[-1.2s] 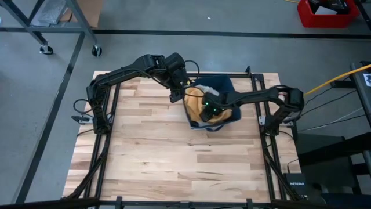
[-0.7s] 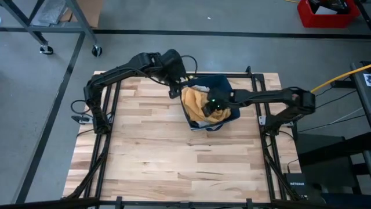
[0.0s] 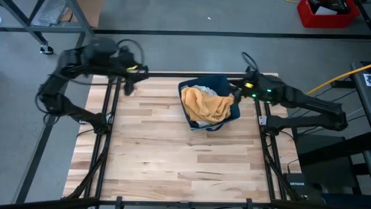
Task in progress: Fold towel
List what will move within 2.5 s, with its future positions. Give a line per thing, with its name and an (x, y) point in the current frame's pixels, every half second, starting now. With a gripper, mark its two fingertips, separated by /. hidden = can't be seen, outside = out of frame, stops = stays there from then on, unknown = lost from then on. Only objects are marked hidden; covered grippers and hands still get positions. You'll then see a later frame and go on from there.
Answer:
robot's left gripper: (151, 68)/(152, 76) (138, 100)/(137, 108) (145, 112)/(143, 119) (144, 116)/(142, 123) (146, 120)/(145, 126) (146, 120)/(145, 126)
robot's right gripper: (221, 86)/(225, 82) (233, 97)/(236, 93) (227, 112)/(227, 107) (227, 118)/(226, 114) (227, 125)/(226, 120) (226, 122)/(225, 117)

